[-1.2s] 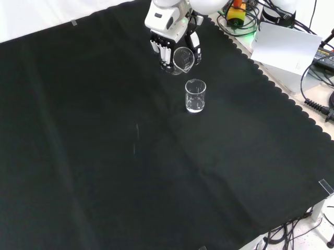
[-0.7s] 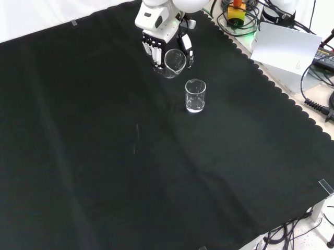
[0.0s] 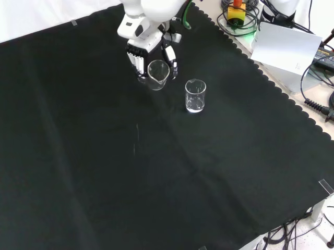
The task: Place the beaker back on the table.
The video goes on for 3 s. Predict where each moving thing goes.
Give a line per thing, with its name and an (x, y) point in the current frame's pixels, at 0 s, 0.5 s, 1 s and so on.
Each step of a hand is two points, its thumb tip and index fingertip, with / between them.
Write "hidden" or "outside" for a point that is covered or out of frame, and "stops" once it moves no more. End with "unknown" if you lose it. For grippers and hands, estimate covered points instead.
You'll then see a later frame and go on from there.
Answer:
empty glass beaker: (157, 75) (144, 87) (143, 98) (144, 100) (143, 101) (140, 102) (138, 102)
white and black robot hand: (174, 77)/(144, 81) (160, 89)/(131, 94) (158, 99)/(130, 104) (159, 100)/(131, 106) (159, 100)/(132, 106) (155, 97)/(127, 104) (152, 95)/(124, 102)

